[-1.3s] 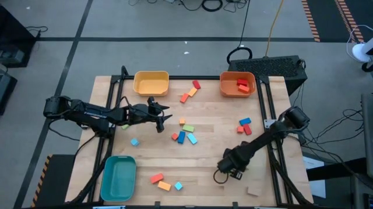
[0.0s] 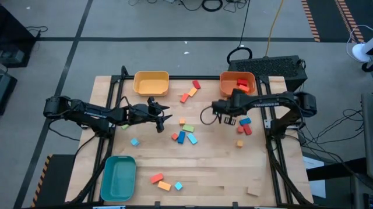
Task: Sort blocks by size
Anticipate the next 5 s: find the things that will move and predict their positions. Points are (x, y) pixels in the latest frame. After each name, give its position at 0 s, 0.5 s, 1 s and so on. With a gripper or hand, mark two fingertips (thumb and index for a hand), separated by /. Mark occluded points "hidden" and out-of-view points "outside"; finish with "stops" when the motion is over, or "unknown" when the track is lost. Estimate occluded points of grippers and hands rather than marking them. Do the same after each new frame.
human hand: outside outside outside (260, 198)/(254, 201) (262, 195)/(257, 198) (264, 195)/(258, 199) (268, 203)/(261, 205) outside outside outside outside
robot's right gripper: (233, 107)/(234, 103) (235, 92)/(236, 88) (230, 85)/(232, 81) (230, 85)/(231, 81) (231, 85)/(232, 81) (230, 85)/(232, 79) (235, 85)/(238, 80) (237, 105)/(241, 100) (237, 123)/(241, 117) (241, 140)/(244, 134) (239, 159)/(240, 152)

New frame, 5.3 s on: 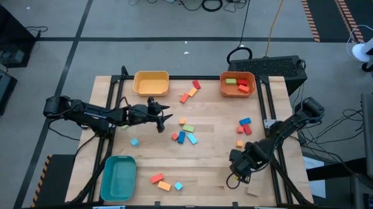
robot's right gripper: (243, 171)/(246, 164) (247, 188)/(250, 181) (251, 197)/(255, 190) (254, 195)/(257, 188) (252, 193)/(255, 186) (252, 181)/(256, 174) (250, 175)/(253, 169) (246, 176)/(250, 167) (248, 174)/(251, 166) (241, 167)/(242, 163) (227, 145)/(227, 140)

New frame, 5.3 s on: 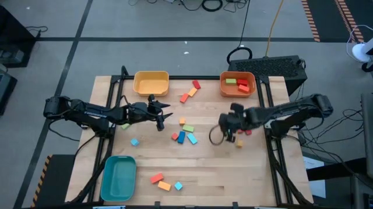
robot's left gripper: (171, 106)/(173, 113) (171, 106)/(173, 113) (171, 106)/(173, 113) (170, 106)/(172, 113) (170, 106)/(172, 113) (169, 104)/(172, 111) (167, 100)/(171, 107) (170, 100)/(174, 107) (172, 102)/(175, 108) (175, 104)/(178, 111) (180, 115)/(180, 123)
robot's right gripper: (225, 124)/(226, 120) (229, 97)/(231, 93) (232, 87)/(234, 83) (230, 89)/(231, 86) (229, 90)/(230, 85) (229, 87)/(231, 82) (229, 75)/(233, 71) (221, 82)/(225, 78) (209, 98)/(212, 92) (202, 110)/(203, 104) (199, 122)/(199, 116)

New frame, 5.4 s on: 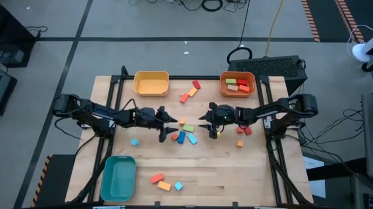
dark blue rectangular block: (181, 137) (181, 137) hidden hidden hidden hidden hidden hidden hidden (204, 129) (203, 129)
robot's left gripper: (178, 122)/(179, 130) (179, 125)/(183, 133) (179, 131)/(185, 136) (179, 132)/(185, 138) (179, 134)/(182, 138) (189, 136)/(190, 140) (198, 126)/(199, 131) (205, 125)/(206, 130) (204, 125)/(205, 133) (201, 119)/(202, 131) (189, 120)/(190, 131)
robot's right gripper: (198, 125)/(199, 119) (198, 123)/(199, 118) (200, 122)/(202, 117) (201, 123)/(203, 118) (201, 128)/(202, 122) (206, 137)/(205, 132) (214, 135)/(215, 129) (219, 134)/(220, 128) (216, 129)/(217, 123) (208, 130)/(208, 122) (203, 132)/(203, 123)

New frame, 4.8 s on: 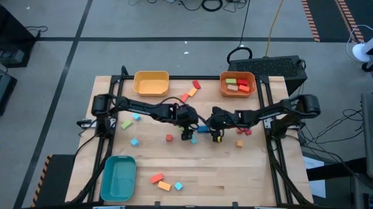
dark blue rectangular block: (203, 129) (202, 129) (203, 128) (210, 117) (218, 104) (227, 90) (229, 88) (230, 90) (230, 92) stops
robot's left gripper: (193, 119)/(194, 131) (182, 118)/(185, 130) (171, 114)/(175, 125) (164, 111)/(168, 122) (164, 112)/(168, 123) (164, 112)/(167, 123) (164, 114)/(167, 125) (159, 114)/(163, 125) (143, 115)/(149, 125) (146, 125)/(150, 135) (149, 153)/(153, 163)
robot's right gripper: (204, 131)/(205, 123) (201, 133)/(201, 125) (202, 131)/(202, 127) (212, 109)/(213, 105) (231, 86)/(233, 83) (229, 92)/(230, 89) (229, 94)/(231, 91) (228, 92)/(232, 86) (228, 86)/(232, 80) (220, 103)/(223, 96) (213, 109)/(217, 103)

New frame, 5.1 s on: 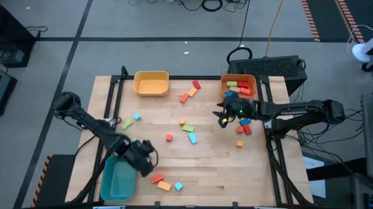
red rectangular block: (157, 178) (156, 178) (155, 177) (156, 175) (157, 174) (157, 174) (157, 175) (158, 171) (165, 162) (174, 152) (183, 145)
robot's left gripper: (149, 157)/(154, 167) (148, 168)/(151, 180) (147, 165)/(149, 177) (152, 167)/(154, 180) (154, 164)/(158, 176) (154, 168)/(157, 180) (153, 169)/(156, 180) (155, 165)/(156, 172) (163, 156)/(164, 161) (174, 145)/(174, 150) (185, 143)/(184, 148)
robot's right gripper: (213, 112)/(217, 105) (213, 113)/(218, 107) (205, 118)/(210, 112) (204, 122)/(209, 116) (205, 126)/(210, 120) (205, 127)/(210, 122) (205, 128)/(210, 123) (205, 128)/(209, 123) (206, 127)/(208, 124) (204, 132)/(206, 129) (202, 139)/(203, 134)

